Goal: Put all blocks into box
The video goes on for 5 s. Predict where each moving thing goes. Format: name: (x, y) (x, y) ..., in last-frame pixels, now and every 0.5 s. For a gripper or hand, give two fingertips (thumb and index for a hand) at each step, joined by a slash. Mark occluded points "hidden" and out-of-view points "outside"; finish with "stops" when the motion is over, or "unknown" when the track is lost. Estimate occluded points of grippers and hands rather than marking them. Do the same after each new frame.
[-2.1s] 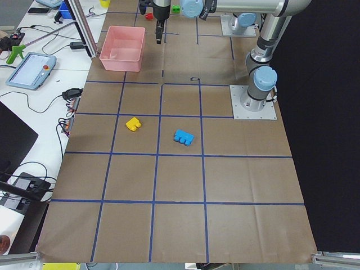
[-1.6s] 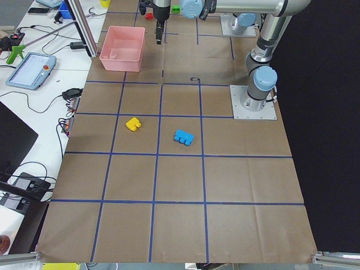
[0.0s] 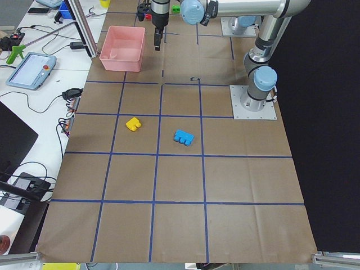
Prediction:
robot's left gripper: (157, 51)/(160, 39) (156, 77)/(161, 64) (167, 109)/(176, 94) (180, 120)/(188, 106) (176, 129)/(184, 115) (174, 138)/(181, 124) (176, 139)/(183, 125) (176, 139)/(184, 126) (176, 143)/(184, 130) (178, 144)/(186, 132) (180, 143)/(185, 133)
robot's right gripper: outside outside outside outside outside outside (175, 3)/outside (178, 6)/outside (178, 9)/(177, 3) (178, 11)/(178, 5) (177, 11)/(177, 7)

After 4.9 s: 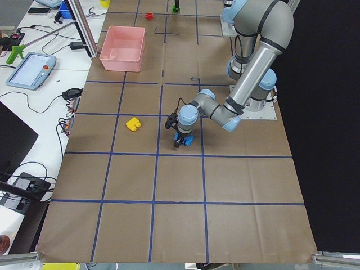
blue block: (183, 137) (185, 138) (181, 135) (174, 129) (153, 107) (133, 84) (127, 70) (126, 59) (126, 50) (126, 42) (127, 47)
green block: (175, 9) (175, 6) hidden hidden hidden (145, 2) hidden (132, 50) stops
robot's left gripper: (179, 144)/(186, 132) (180, 143)/(185, 135) (180, 144)/(185, 135) (169, 136)/(175, 128) (144, 108)/(151, 101) (126, 88)/(133, 81) (120, 76)/(126, 69) (121, 66)/(125, 59) (123, 54)/(126, 47) (126, 46)/(127, 39) (124, 46)/(125, 39)
robot's right gripper: (178, 11)/(177, 6) (177, 10)/(177, 6) (174, 0)/outside outside outside (144, 10)/(146, 7) (131, 25)/(134, 22) (129, 29)/(132, 25) (132, 14)/(133, 9) (140, 1)/outside (145, 7)/(145, 0)

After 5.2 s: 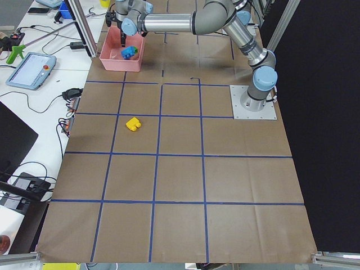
red block: hidden hidden hidden (149, 16) (148, 9) (142, 7) (135, 15) (129, 27) (123, 40) (118, 49) (118, 49)
robot's left gripper: (124, 47)/(124, 39) (118, 43)/(119, 32) (109, 52)/(113, 41) (105, 86)/(110, 72) (112, 110)/(111, 95) (122, 114)/(112, 103) (136, 119)/(124, 110) (140, 123)/(128, 115) (139, 126)/(127, 118) (140, 128)/(128, 120) (140, 127)/(130, 120)
robot's right gripper: (146, 11)/(145, 4) (148, 17)/(147, 10) (152, 20)/(151, 14) (153, 19)/(152, 17) (151, 12)/(151, 10) (149, 3)/(148, 2) (140, 15)/(141, 13) (132, 33)/(134, 31) (127, 33)/(129, 30) (135, 22)/(136, 16) (154, 1)/outside

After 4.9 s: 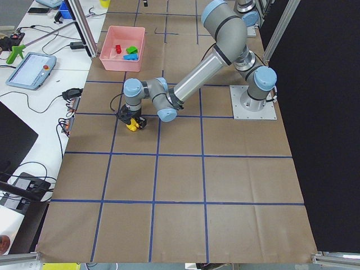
yellow block: (133, 124) (132, 122) (131, 121) (129, 116) (127, 107) (122, 80) (117, 53) (116, 43) (121, 53) hidden hidden
black smartphone: (38, 11) (38, 11) (38, 11) (27, 11) (17, 12) hidden hidden hidden hidden hidden hidden
human hand: outside outside (30, 15)/(35, 6) (21, 14)/(25, 8) (13, 13)/(16, 10) outside outside outside outside outside outside
robot's left gripper: (141, 128)/(130, 120) (138, 125)/(132, 121) (137, 123)/(133, 121) (137, 118)/(136, 117) (132, 109)/(131, 109) (117, 78)/(116, 77) (117, 50)/(116, 49) (122, 41)/(121, 40) (121, 46)/(119, 39) (125, 39)/(123, 29) (141, 38)/(139, 28)
robot's right gripper: (147, 6)/outside outside outside outside outside stops

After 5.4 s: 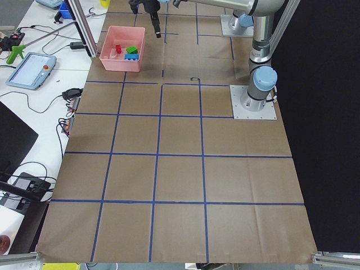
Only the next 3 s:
black smartphone: hidden hidden (3, 6) (10, 8) (18, 11) (26, 11) (35, 11)
human hand: outside outside outside outside outside (17, 13)/(24, 7) (26, 13)/(30, 7)
robot's left gripper: (160, 38)/(157, 28) (175, 38)/(172, 29) (176, 37)/(174, 28) (179, 38)/(178, 28) (176, 38)/(177, 27) (173, 36)/(174, 26) (173, 36)/(175, 25)

